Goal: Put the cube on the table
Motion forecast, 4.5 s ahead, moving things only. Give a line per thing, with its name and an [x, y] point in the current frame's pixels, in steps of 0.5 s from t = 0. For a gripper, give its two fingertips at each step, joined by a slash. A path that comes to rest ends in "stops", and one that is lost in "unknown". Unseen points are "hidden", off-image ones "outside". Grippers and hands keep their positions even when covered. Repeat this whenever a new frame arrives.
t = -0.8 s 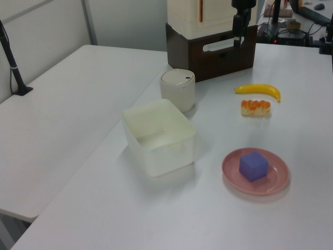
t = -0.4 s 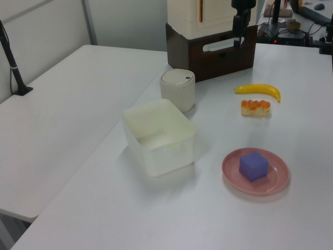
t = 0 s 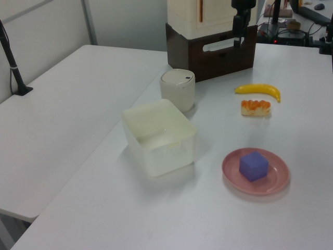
purple cube: [254, 166] [254, 166] [254, 166] [254, 166] [254, 166] [252, 165] [246, 144] [233, 110] [231, 119] [231, 119]
gripper: [243, 38]/[237, 48] [239, 44]/[235, 54] [234, 68]/[237, 80] [245, 104]/[257, 116] [252, 144]/[270, 159] [251, 156]/[261, 166] [245, 134]/[252, 143] [237, 92]/[240, 103] [236, 74]/[234, 86] [241, 41]/[234, 50]

